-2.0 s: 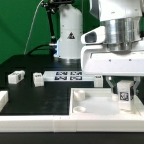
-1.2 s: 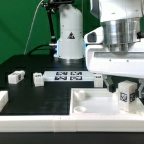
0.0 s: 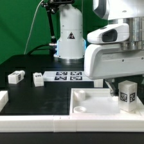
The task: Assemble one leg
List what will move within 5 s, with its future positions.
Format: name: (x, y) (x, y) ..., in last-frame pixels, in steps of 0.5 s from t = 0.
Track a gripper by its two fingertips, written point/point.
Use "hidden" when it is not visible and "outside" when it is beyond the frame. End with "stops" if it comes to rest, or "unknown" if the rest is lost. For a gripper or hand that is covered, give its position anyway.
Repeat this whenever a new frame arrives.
gripper: (118, 95)/(140, 92) (123, 95)/(135, 93) (120, 94)/(133, 95) (121, 93)/(132, 96) (115, 93)/(140, 96) (113, 95)/(142, 94) (115, 97)/(138, 94) (121, 96)/(133, 95) (120, 95)/(132, 96) (120, 95)/(131, 97) (114, 94)/(140, 97)

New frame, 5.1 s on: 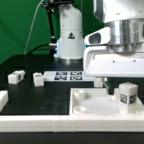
white table leg with tags: (128, 98) (128, 98) (128, 98) (128, 98) (127, 98) (128, 98) (129, 98) (129, 98) (129, 98) (127, 98) (125, 98)
gripper: (114, 94)/(141, 97) (115, 96)/(143, 94) (116, 97)/(139, 94) (122, 96)/(134, 95) (121, 95)/(134, 96) (122, 94)/(133, 97) (116, 94)/(139, 97) (113, 96)/(141, 95) (116, 96)/(141, 93) (123, 96)/(134, 94) (123, 95)/(135, 95)

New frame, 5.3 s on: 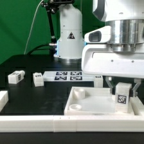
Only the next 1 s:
white table leg with tags: (123, 98) (120, 98) (119, 98)
white square tabletop: (101, 103) (98, 102) (97, 102)
gripper: (117, 94)/(130, 96) (112, 93)/(127, 97) (107, 92)/(132, 98)

